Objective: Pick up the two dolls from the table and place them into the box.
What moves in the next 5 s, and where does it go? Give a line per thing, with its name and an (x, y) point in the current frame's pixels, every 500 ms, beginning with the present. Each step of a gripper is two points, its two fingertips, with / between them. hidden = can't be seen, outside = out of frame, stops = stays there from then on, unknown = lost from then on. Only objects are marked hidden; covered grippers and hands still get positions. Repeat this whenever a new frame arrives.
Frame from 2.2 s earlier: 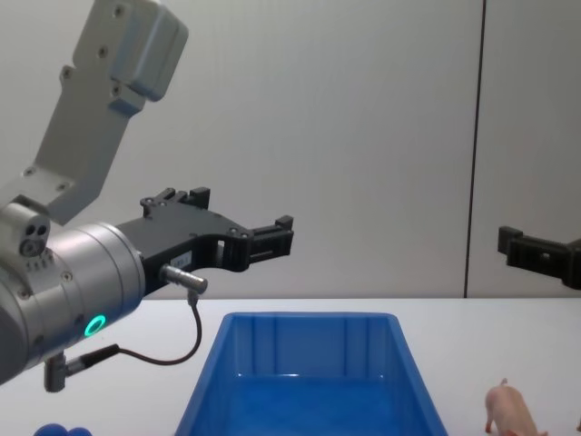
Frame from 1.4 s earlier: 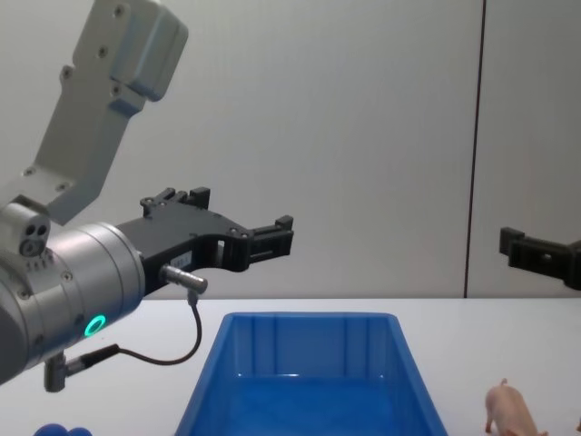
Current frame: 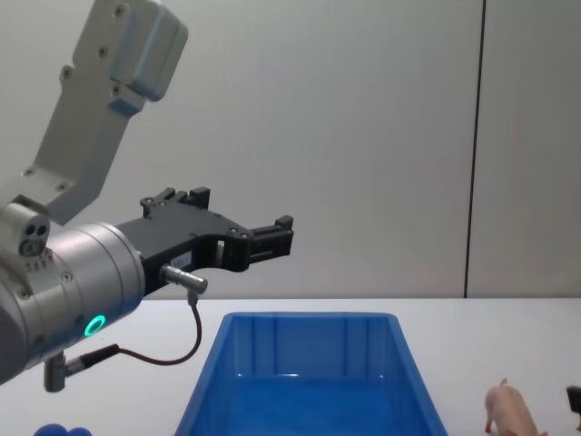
brown toy lion: (579, 425) (579, 425) (576, 382) (548, 308) (459, 330) (357, 376) (296, 404) stops
right gripper: (572, 399)/(579, 371) outside outside (521, 299)/(547, 285) (448, 298)/(484, 280) (356, 297)/(406, 274) (326, 302)/(386, 275) (390, 316)/(455, 288) (447, 352)/(514, 322) (483, 410)/(549, 382) (502, 434)/(553, 417)

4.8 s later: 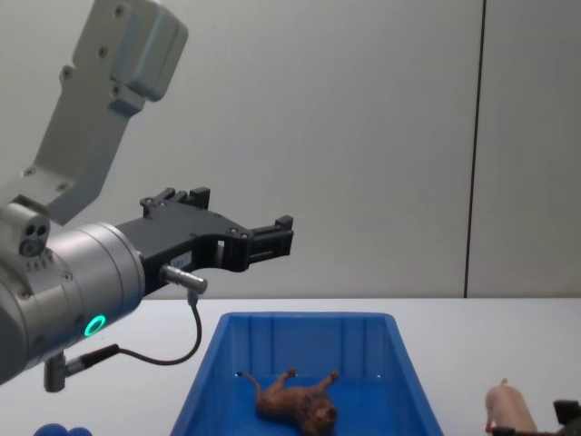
brown toy lion: (298, 405) (298, 405) (298, 405) (298, 405) (291, 401) (287, 401) stops
pink toy pig: (511, 413) (504, 410) (493, 367) (429, 287) (378, 376) (358, 407) (352, 409) stops
left gripper: (286, 228)/(202, 199) (286, 228)/(202, 199) (286, 228)/(202, 199) (286, 228)/(202, 199) (286, 228)/(202, 199) (286, 228)/(202, 199) (286, 228)/(202, 199) (271, 234)/(187, 204) (193, 264)/(103, 238) (123, 345)/(31, 323) (110, 409)/(18, 396)
right gripper: (497, 434)/(559, 412) (509, 434)/(544, 424) (503, 392)/(532, 380) (439, 312)/(467, 299) (356, 289)/(390, 274) (359, 294)/(411, 269) (412, 306)/(472, 275) (460, 314)/(519, 281) (472, 316)/(532, 282) (477, 317)/(536, 283) (478, 317)/(537, 283)

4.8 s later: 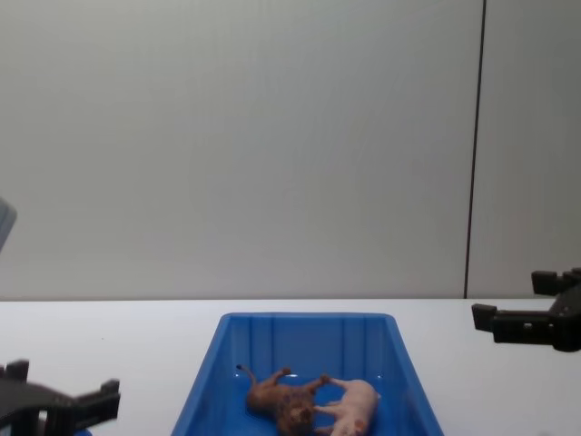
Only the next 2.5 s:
blue rounded toy: (62, 431) (62, 431) (64, 431) (104, 381) (196, 405) (269, 424)
left gripper: (112, 391)/(19, 372) (107, 434)/(16, 432) (85, 434)/(56, 434) (130, 391)/(94, 382) (239, 331)/(185, 314) (326, 282)/(257, 260)

